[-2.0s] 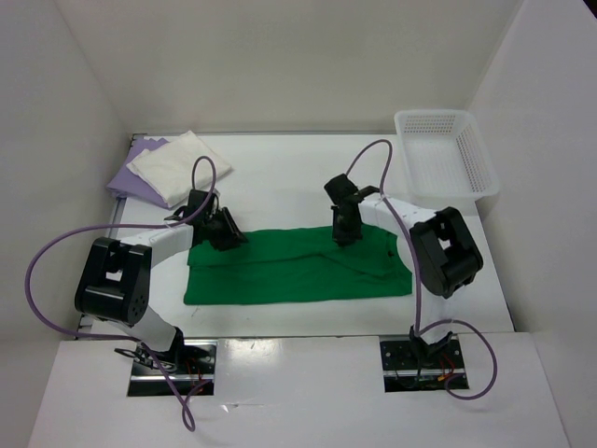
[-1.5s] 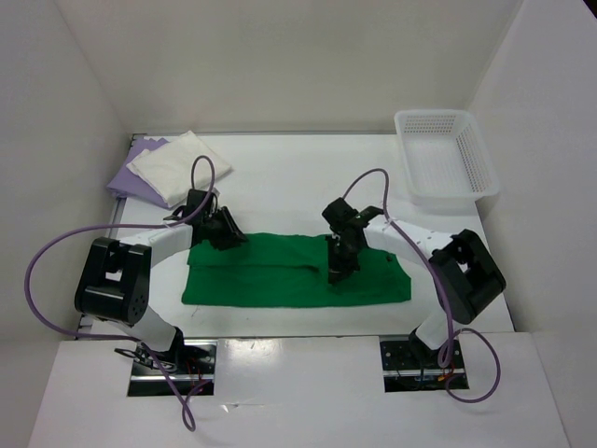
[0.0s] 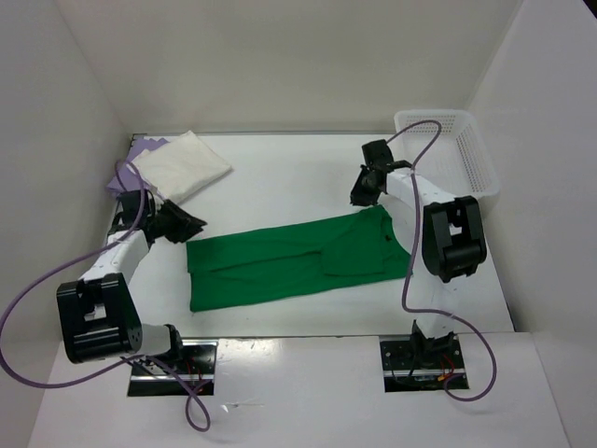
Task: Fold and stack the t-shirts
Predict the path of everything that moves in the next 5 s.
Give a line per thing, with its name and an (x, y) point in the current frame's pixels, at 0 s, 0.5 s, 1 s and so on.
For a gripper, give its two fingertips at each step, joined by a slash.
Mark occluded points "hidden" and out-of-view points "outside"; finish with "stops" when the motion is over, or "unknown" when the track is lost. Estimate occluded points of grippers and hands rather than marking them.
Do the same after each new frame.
green t-shirt: (300, 259) (300, 260) (274, 226) (273, 225) (273, 225) (271, 222) (271, 217) (284, 215) (299, 216) stops
robot's left gripper: (203, 228)/(206, 223) (226, 221)/(228, 219) (236, 212)/(239, 210) (232, 221)/(238, 217) (231, 229)/(237, 225) (230, 234)/(236, 230) (230, 236)/(236, 232) (229, 240)/(236, 235) (245, 266)/(255, 262) (244, 286)/(256, 282) (253, 289)/(255, 289)
robot's right gripper: (353, 203)/(353, 203) (358, 241)/(358, 241) (309, 166)/(309, 166) (298, 189)/(298, 189) (345, 211)/(345, 211) (330, 175)/(335, 177) (297, 248)/(309, 251) (288, 259)/(288, 259) (327, 260)/(339, 265) (327, 293)/(338, 298) (325, 298)/(326, 299)

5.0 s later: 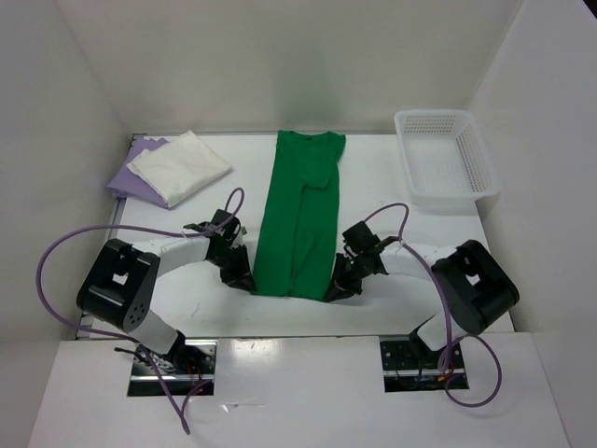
green t-shirt: (299, 216) (299, 230) (301, 212) (302, 202) (302, 199) (301, 200) (295, 210) (293, 213) (293, 213) (293, 214) (295, 233)
robot's left gripper: (253, 289)/(255, 289) (252, 299)/(252, 299) (255, 226)/(255, 226) (264, 207)/(264, 207) (258, 197)/(264, 193) (274, 232)/(279, 230) (265, 252)/(274, 246) (248, 247)/(259, 240) (246, 264)/(257, 256) (252, 262)/(252, 262) (245, 274)/(245, 274)
robot's right gripper: (325, 298)/(326, 299) (323, 312)/(323, 312) (336, 236)/(336, 236) (341, 214)/(341, 214) (336, 203)/(343, 207) (305, 213)/(305, 213) (304, 200)/(304, 200) (319, 229)/(329, 233) (325, 261)/(335, 266) (326, 266)/(326, 266) (328, 289)/(328, 289)

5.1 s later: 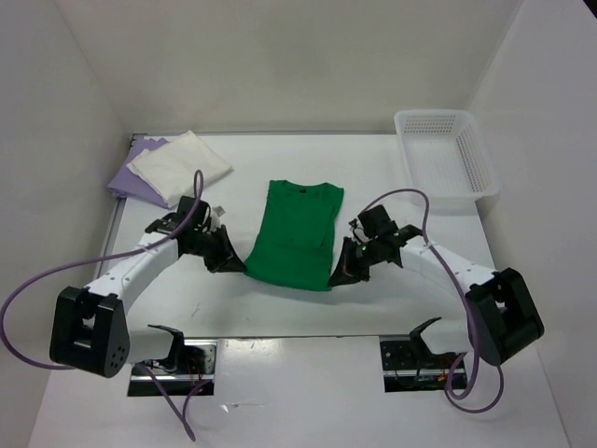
green t-shirt: (296, 236) (296, 207) (299, 203) (299, 204) (298, 209) (299, 211) (299, 211) (299, 211) (299, 211) (301, 204) (302, 172)
robot's left gripper: (246, 269)/(246, 269) (266, 171)/(266, 171) (272, 160)/(274, 158) (273, 170)/(281, 165) (270, 216)/(277, 211) (272, 211)/(279, 206) (274, 190)/(280, 185) (260, 184)/(267, 178) (248, 205)/(263, 196) (284, 210)/(288, 208) (291, 145)/(291, 144)
robot's right gripper: (329, 283)/(329, 283) (337, 193)/(337, 193) (340, 186)/(340, 186) (335, 182)/(335, 182) (303, 186)/(303, 186) (299, 189)/(301, 190) (311, 204)/(311, 204) (326, 229)/(326, 230) (323, 211)/(334, 215) (334, 208)/(344, 213) (346, 214)/(356, 220)

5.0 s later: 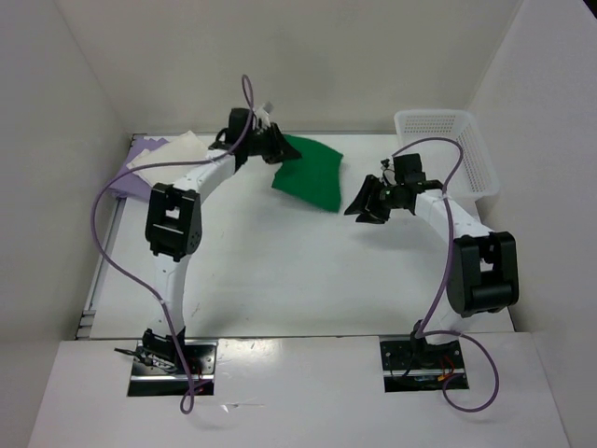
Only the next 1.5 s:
green t-shirt: (310, 173) (189, 164) (178, 169) (178, 169)
robot's left gripper: (299, 156)/(299, 156) (168, 146)/(173, 139) (137, 200)/(144, 174) (186, 243)/(201, 222)
robot's right gripper: (345, 213)/(355, 219) (345, 215)/(354, 221) (343, 221)/(355, 228) (333, 236)/(355, 247)

